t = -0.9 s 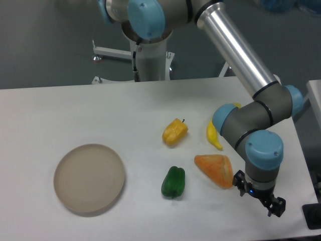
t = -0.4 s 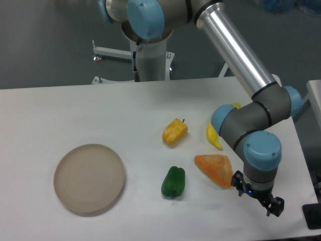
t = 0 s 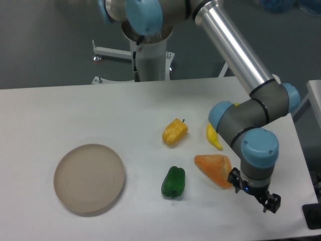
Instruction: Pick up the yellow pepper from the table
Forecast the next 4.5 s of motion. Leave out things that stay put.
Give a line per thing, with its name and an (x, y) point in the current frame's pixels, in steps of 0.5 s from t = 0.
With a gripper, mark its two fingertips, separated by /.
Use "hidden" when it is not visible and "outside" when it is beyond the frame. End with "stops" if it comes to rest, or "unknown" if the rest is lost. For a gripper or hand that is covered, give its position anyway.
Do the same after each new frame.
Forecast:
yellow pepper: (175, 132) (175, 132) (175, 132) (175, 132) (175, 132) (174, 132) (173, 132) (175, 134) (193, 146) (208, 160)
gripper: (266, 209)/(240, 191) (248, 186)/(224, 169) (222, 144)/(200, 127) (198, 137)/(177, 122) (187, 135)/(167, 120) (183, 131)/(164, 117) (180, 131)/(167, 121) (181, 130)/(175, 126) (199, 142)/(192, 137) (218, 159)/(210, 154)

